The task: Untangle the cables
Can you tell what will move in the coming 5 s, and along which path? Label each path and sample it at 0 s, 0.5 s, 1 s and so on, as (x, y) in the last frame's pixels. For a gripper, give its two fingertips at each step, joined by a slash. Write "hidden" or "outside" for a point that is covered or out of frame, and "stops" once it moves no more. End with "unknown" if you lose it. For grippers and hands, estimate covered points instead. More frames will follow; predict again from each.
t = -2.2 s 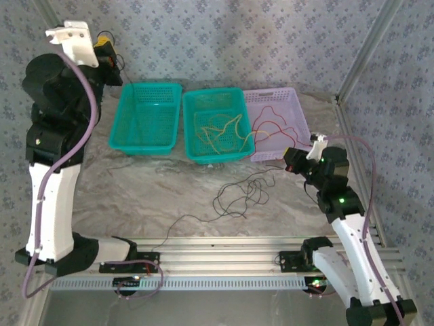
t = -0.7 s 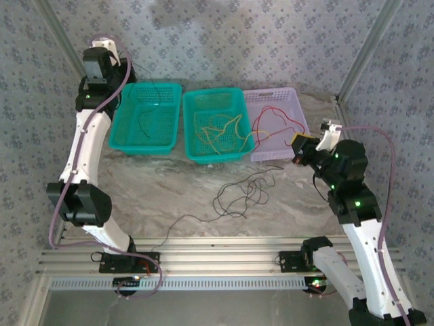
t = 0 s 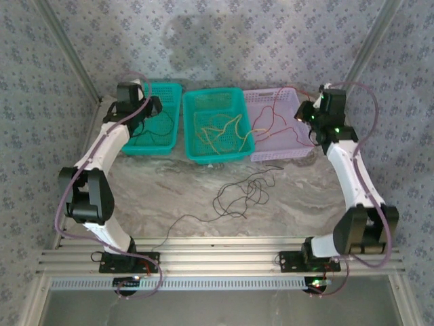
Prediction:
red cable: (281, 118) (279, 121) (278, 125) stops
black cable: (240, 192) (240, 192) (240, 192) (240, 192) (240, 192) (240, 192) (240, 192) (240, 192) (240, 192) (239, 192) (222, 184)
black cable: (245, 196) (245, 196) (245, 196) (245, 196) (245, 196) (245, 196) (245, 196) (245, 196) (245, 196) (244, 196) (229, 188)
robot's left gripper: (147, 107)/(157, 103) (149, 118)/(168, 112) (150, 126)/(173, 121) (154, 138)/(178, 133) (182, 165)/(205, 166) (196, 184)/(218, 187) (210, 179)/(229, 183) (219, 179)/(231, 182) (222, 191)/(230, 193) (223, 191)/(223, 191) (207, 162)/(207, 162)
robot's right gripper: (303, 107)/(303, 107) (285, 108)/(285, 108) (285, 111)/(285, 111) (279, 113)/(288, 119) (271, 125)/(287, 129) (261, 184)/(276, 186) (259, 197)/(272, 199) (259, 195)/(268, 196) (261, 194)/(267, 195) (264, 194)/(265, 195) (278, 188)/(278, 188)

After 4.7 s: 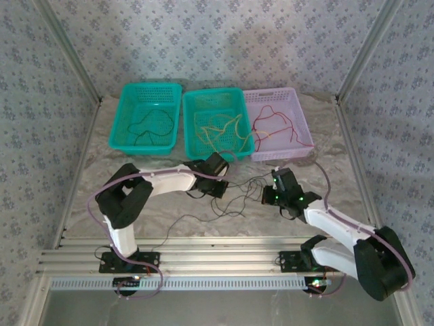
black cable: (239, 192) (211, 178) (184, 165) (162, 153) (123, 124) (116, 99) (128, 96) (136, 110) (141, 126) stops
black cable: (243, 196) (219, 183) (194, 171) (173, 158) (166, 153) stops
black cable: (216, 213) (218, 204) (219, 196) (218, 185) (212, 192) (210, 196) (210, 197) (211, 199) (212, 201) (213, 199) (214, 197)
robot's left gripper: (221, 191)/(221, 191) (189, 139)/(189, 139) (151, 115)/(151, 115) (150, 125)/(150, 125) (106, 91)/(106, 91) (79, 42)/(79, 42) (105, 40)/(105, 40) (133, 80)/(133, 80) (139, 103)/(160, 94) (164, 145)/(187, 138) (170, 169)/(193, 170)
robot's right gripper: (265, 193)/(265, 193) (287, 185)/(287, 185) (286, 176)/(286, 176) (250, 136)/(250, 136) (229, 148)/(229, 148) (225, 156)/(225, 156) (230, 157)/(230, 157) (232, 163)/(232, 163) (232, 165)/(232, 165) (236, 161)/(236, 161) (238, 160)/(238, 160)

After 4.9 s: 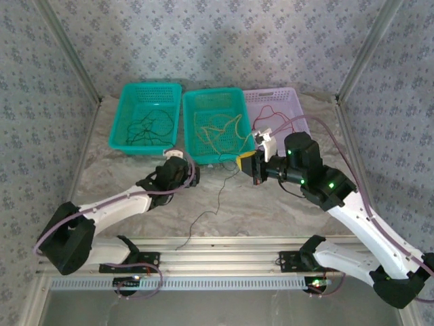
black cable: (163, 151) (163, 151) (161, 149) (151, 141) (142, 131) (149, 132) stops
black cable: (214, 197) (214, 196) (214, 196) (214, 190) (210, 164) (195, 95) (196, 105) (187, 113) (185, 121) (182, 130) (178, 139)
robot's left gripper: (170, 169)/(194, 169) (173, 170)/(188, 171) (178, 165)/(178, 165) (166, 138)/(166, 138) (143, 112)/(143, 112) (146, 119)/(159, 111) (151, 109)/(167, 102) (188, 123)/(199, 129) (189, 128)/(198, 139) (187, 127)/(198, 137) (190, 131)/(190, 132)
robot's right gripper: (238, 160)/(238, 160) (239, 159)/(239, 159) (240, 158)/(240, 158) (237, 148)/(237, 148) (222, 110)/(222, 110) (201, 54)/(201, 54) (188, 59)/(188, 59) (182, 65)/(182, 65) (187, 63)/(187, 63) (176, 71)/(176, 71) (183, 79)/(183, 79)

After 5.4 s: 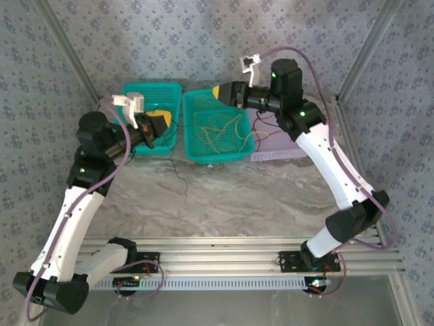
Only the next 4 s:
black cable: (173, 147) (145, 102) (144, 111) (146, 124) (148, 128) stops
robot's left gripper: (169, 114)/(169, 114) (139, 67)/(139, 67) (135, 72)/(135, 72) (140, 109)/(152, 107) (131, 118)/(153, 111) (117, 152)/(141, 143) (113, 164)/(137, 157) (118, 163)/(141, 158) (118, 159)/(141, 155)
robot's right gripper: (214, 90)/(220, 90) (246, 119)/(260, 116) (258, 149)/(274, 142) (261, 160)/(279, 154) (291, 156)/(318, 161) (309, 162)/(333, 172) (299, 156)/(322, 161) (295, 155)/(318, 159) (294, 155)/(318, 158)

